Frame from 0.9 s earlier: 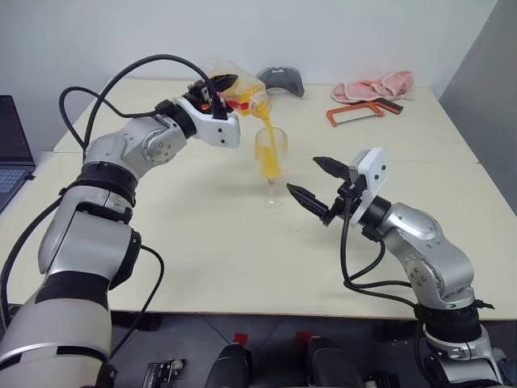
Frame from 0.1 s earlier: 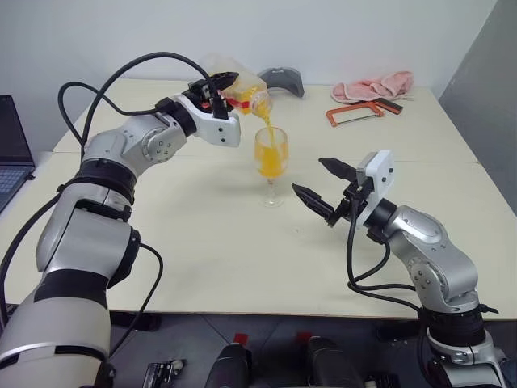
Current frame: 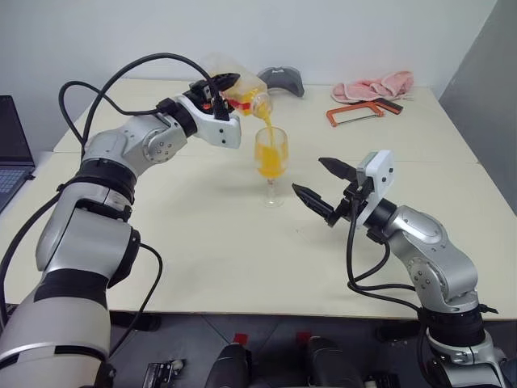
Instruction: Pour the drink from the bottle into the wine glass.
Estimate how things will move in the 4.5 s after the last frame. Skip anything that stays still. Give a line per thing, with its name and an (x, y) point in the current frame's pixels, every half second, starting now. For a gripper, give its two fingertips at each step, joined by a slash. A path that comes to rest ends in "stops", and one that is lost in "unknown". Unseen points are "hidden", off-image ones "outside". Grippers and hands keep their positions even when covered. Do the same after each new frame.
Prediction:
clear plastic juice bottle: (234, 84) (232, 80) (231, 77) (232, 81) (227, 86) (195, 132) (170, 165) (166, 167) stops
left gripper: (240, 75)/(231, 103) (238, 70)/(229, 98) (237, 67)/(228, 96) (238, 70)/(229, 99) (229, 72)/(230, 98) (199, 124)/(187, 134) (178, 163)/(151, 163) (174, 167)/(146, 167) (182, 175)/(147, 168) (176, 183)/(140, 175)
right gripper: (318, 159)/(292, 184) (317, 161)/(290, 185) (316, 162)/(289, 186) (316, 162)/(289, 186) (310, 159)/(283, 188) (285, 167)/(262, 201) (262, 175)/(241, 210) (253, 176)/(233, 210) (254, 177)/(234, 209) (283, 200)/(264, 231)

